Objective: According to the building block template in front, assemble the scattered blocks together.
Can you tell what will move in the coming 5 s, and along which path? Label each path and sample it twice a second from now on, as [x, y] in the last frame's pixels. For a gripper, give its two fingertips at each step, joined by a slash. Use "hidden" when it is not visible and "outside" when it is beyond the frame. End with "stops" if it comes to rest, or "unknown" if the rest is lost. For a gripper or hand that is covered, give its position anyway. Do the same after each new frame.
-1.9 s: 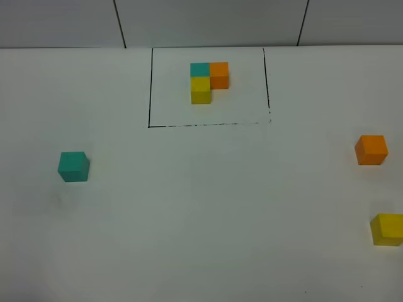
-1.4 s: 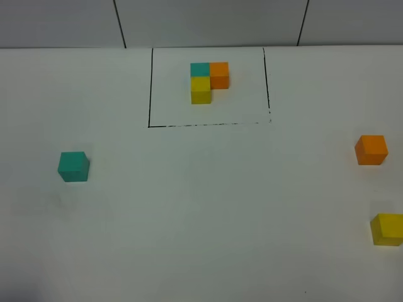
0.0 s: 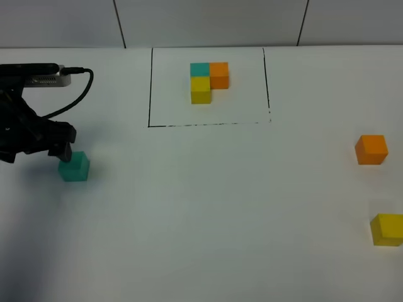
teal cube: [74, 167] [74, 167] [74, 167] [74, 167] [75, 167] [90, 133] [156, 116] [202, 118] [215, 126] [218, 130] [219, 134]
left gripper: [11, 162]/[66, 161] [38, 167]/[90, 168] [47, 166]/[98, 166] [54, 169]/[96, 169] [58, 171]/[89, 172] [74, 129]/[102, 139] [145, 113]/[169, 125] [195, 119]/[212, 133] [212, 126]/[218, 144] [217, 128]/[217, 148] [217, 132]/[217, 152]

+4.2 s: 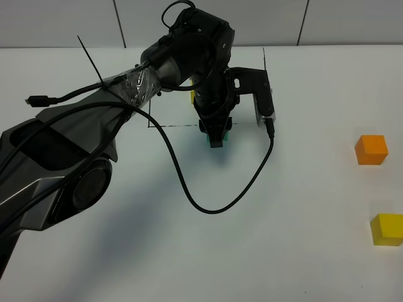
teal cube: [217, 128] [219, 132] [220, 135] [221, 138] stops
left gripper: [216, 126]/[217, 146] [217, 130]/[217, 150] [218, 133]/[218, 153] [218, 136]/[217, 156] [207, 121]/[217, 137] [152, 98]/[166, 109] [43, 95]/[51, 104] outside outside outside outside

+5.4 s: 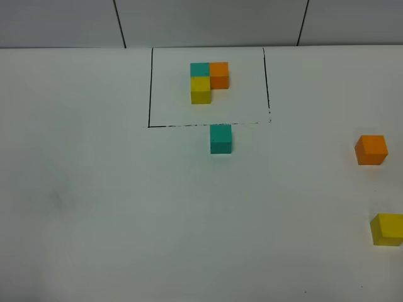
right gripper: outside outside outside outside outside outside [397, 186]/[402, 187] [363, 164]/[402, 162] [343, 157]/[402, 154] [347, 155]/[402, 153] [348, 158]/[397, 156]

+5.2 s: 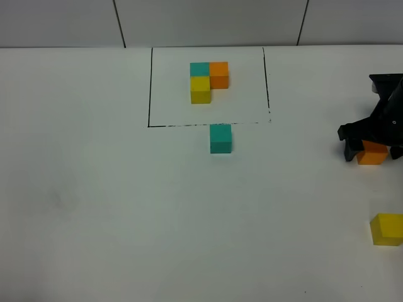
orange cube: [372, 150] [373, 150] hidden [271, 128] [256, 135] [255, 136] [251, 140] [248, 139] [246, 139] stops
right gripper: [348, 160]/[394, 159] [359, 165]/[386, 163] [334, 147]/[349, 133] [281, 149]/[278, 128] [266, 151]/[263, 131] [268, 152]/[263, 131] [263, 157]/[259, 136] [260, 157]/[256, 136] [257, 157]/[254, 136] stops

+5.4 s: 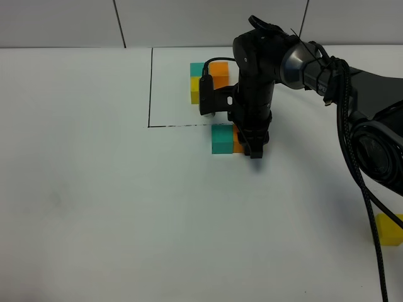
yellow cube: [388, 229] [388, 229] [388, 229] [388, 229] [388, 229] [388, 229] [388, 229] [388, 229] [387, 229] [368, 226] [315, 208]
right gripper: [256, 157]/[251, 137] [258, 157]/[251, 137] [264, 149]/[270, 134] [317, 173]/[335, 166] [364, 209]/[391, 207] [369, 225]/[402, 224] [365, 233]/[402, 232] [361, 240]/[402, 239] [370, 244]/[399, 244] [351, 238]/[380, 241] [299, 220]/[327, 221]

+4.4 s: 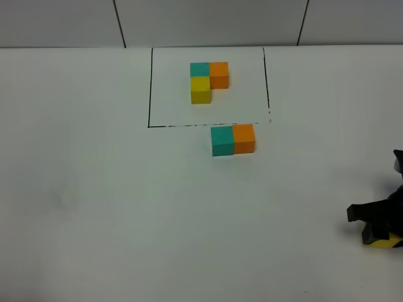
yellow cube: [383, 232] [330, 213] [276, 195] [222, 176] [223, 170] [223, 167] [224, 165] [224, 163] [224, 162] stops
right gripper: [366, 244]/[395, 247] [314, 225]/[342, 227] [261, 207]/[288, 206] [209, 189]/[235, 186] [211, 184]/[236, 182] [210, 181]/[235, 179] [211, 179]/[236, 177] [211, 178]/[236, 176] [211, 177]/[236, 175] stops

